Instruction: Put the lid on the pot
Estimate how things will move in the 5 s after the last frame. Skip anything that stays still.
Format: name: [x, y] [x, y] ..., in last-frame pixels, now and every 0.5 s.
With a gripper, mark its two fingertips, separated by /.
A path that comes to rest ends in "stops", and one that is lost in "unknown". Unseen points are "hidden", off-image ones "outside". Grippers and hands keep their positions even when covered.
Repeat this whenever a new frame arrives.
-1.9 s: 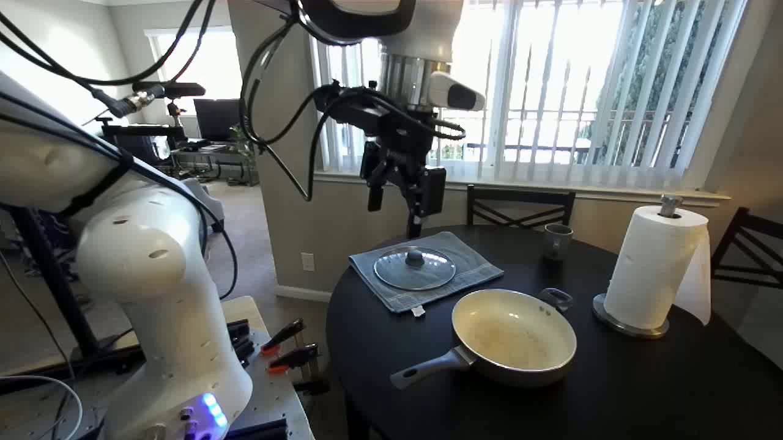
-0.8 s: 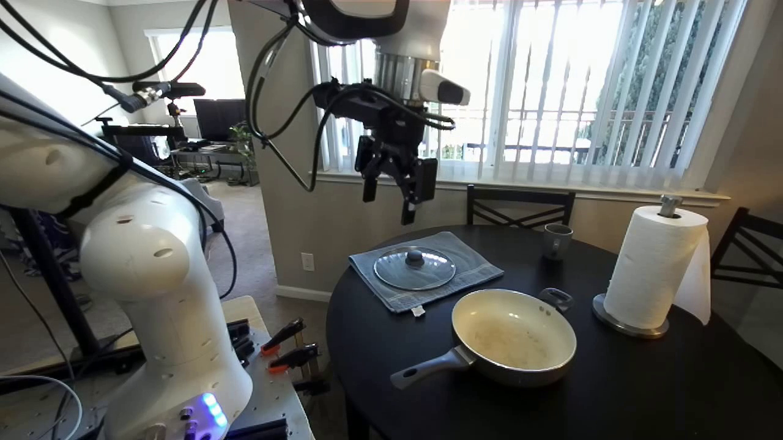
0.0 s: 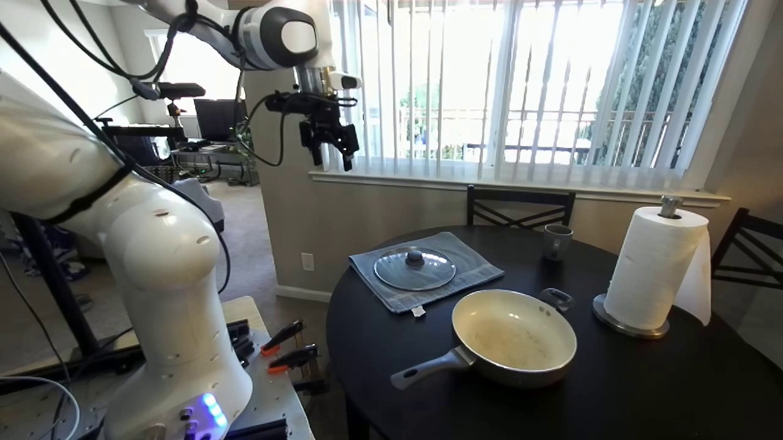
gripper: [348, 170]/[320, 165] [348, 190]/[325, 186] [367, 202]/[345, 196] [368, 202]/[345, 196] [369, 204]/[348, 198] [388, 236]/[371, 228] [405, 251]/[389, 243] [422, 261]/[407, 250] [417, 259]/[403, 248] [420, 258]/[406, 248] [418, 266]/[404, 255]

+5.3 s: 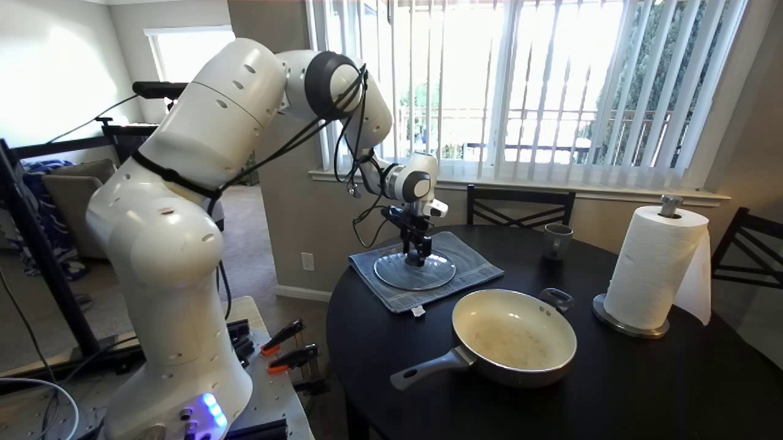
glass lid with dark knob: [415, 268] [415, 268] [416, 268] [420, 262] [429, 254] [446, 260] [479, 277] [492, 304] [497, 320] [497, 316] [498, 312]
gripper: [420, 266]/[407, 254] [420, 266]/[409, 256] [418, 264]/[410, 256] [422, 260]/[414, 252] [430, 247]/[423, 240] [447, 253]/[439, 245] [485, 271]/[478, 262] [490, 297]/[485, 286] [492, 315]/[492, 301] [487, 319]/[489, 304] [484, 308]/[485, 294]

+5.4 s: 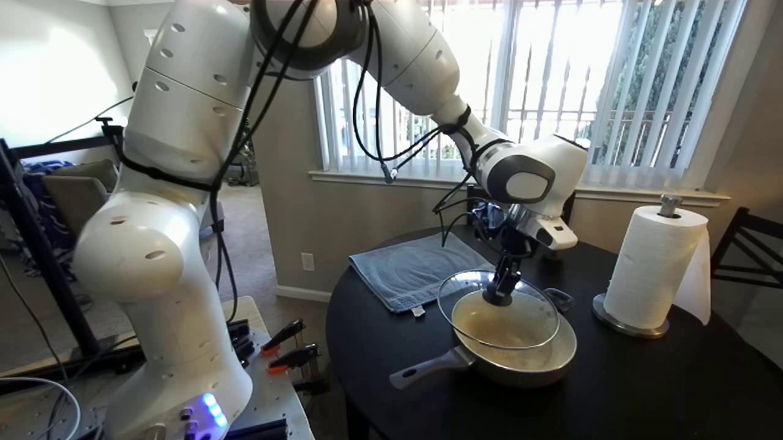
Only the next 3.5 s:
glass lid with dark knob: [498, 309] [502, 314] [510, 324] stops
gripper: [495, 301]/[495, 287] [500, 305]/[500, 291] [506, 317]/[507, 302] [513, 320]/[514, 306] [510, 317]/[510, 303] [509, 318]/[509, 304] [514, 312]/[513, 292] [521, 300]/[519, 279]

